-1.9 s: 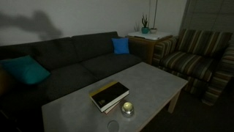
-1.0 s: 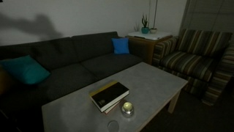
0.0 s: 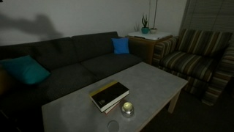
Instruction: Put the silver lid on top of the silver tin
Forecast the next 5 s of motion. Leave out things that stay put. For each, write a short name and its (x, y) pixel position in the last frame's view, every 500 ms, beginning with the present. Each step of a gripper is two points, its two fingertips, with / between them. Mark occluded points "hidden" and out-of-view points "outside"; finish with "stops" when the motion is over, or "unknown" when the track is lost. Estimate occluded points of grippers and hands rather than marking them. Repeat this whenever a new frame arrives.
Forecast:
gripper: outside outside outside outside outside outside outside outside/(8, 1) (25, 3)/(28, 16) (33, 12)/(33, 22) (44, 20)/(39, 30)

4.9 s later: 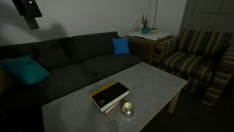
gripper: (39, 15)/(37, 27) (74, 60)/(58, 58) (80, 67)/(64, 63) (81, 68)/(64, 64) (97, 79)/(74, 79) (115, 92)/(96, 90) (117, 93)/(98, 91) (108, 107)/(90, 103) (104, 129)/(88, 122) (106, 130)/(91, 123) outside/(98, 124)

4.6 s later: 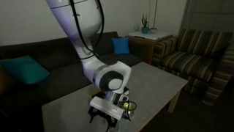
round silver lid: (113, 126) (113, 126) (113, 126) (113, 126) (113, 126) (112, 126) (110, 125) (109, 125) stops
gripper: (107, 130)/(92, 123) outside/(99, 125) outside/(104, 124) outside/(105, 124) outside/(108, 124) (121, 131)/(108, 123) (118, 128)/(105, 119) (112, 129)/(102, 118) (107, 131)/(100, 117) outside/(100, 119) outside/(101, 120)

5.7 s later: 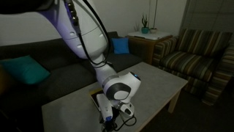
round silver lid: (108, 125) (110, 125) (112, 125) (113, 124) (115, 124) stops
gripper: outside/(101, 123) (104, 128)/(103, 127) (105, 127)/(105, 127) (106, 127)/(106, 127) (109, 124)/(109, 124) (107, 126)/(106, 119) outside/(106, 124) outside/(110, 124) (119, 131)/(109, 121) (118, 128)/(110, 116) (116, 127)/(109, 114)

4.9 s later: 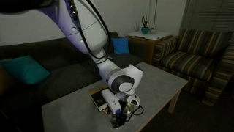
gripper: (116, 127)/(109, 114) (116, 127)/(109, 114) (117, 127)/(110, 115) (119, 127)/(112, 115) (119, 126)/(112, 114) (122, 128)/(113, 118) (127, 125)/(116, 118) (130, 123)/(119, 117) (132, 122)/(122, 116) (133, 118)/(123, 113) (130, 122)/(120, 115)

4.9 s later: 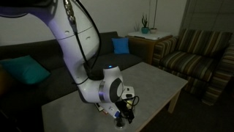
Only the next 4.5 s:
round silver lid: (120, 122) (120, 122) (120, 122) (120, 122) (120, 122) (120, 122) (123, 123) (126, 125) (130, 127) (130, 118)
gripper: (130, 121)/(120, 114) (127, 126)/(117, 118) (124, 128)/(115, 120) (122, 127)/(115, 120) (121, 128)/(116, 120) (122, 127)/(117, 120) (122, 129)/(118, 122) outside/(124, 129) outside/(128, 126) (130, 124)/(126, 115)

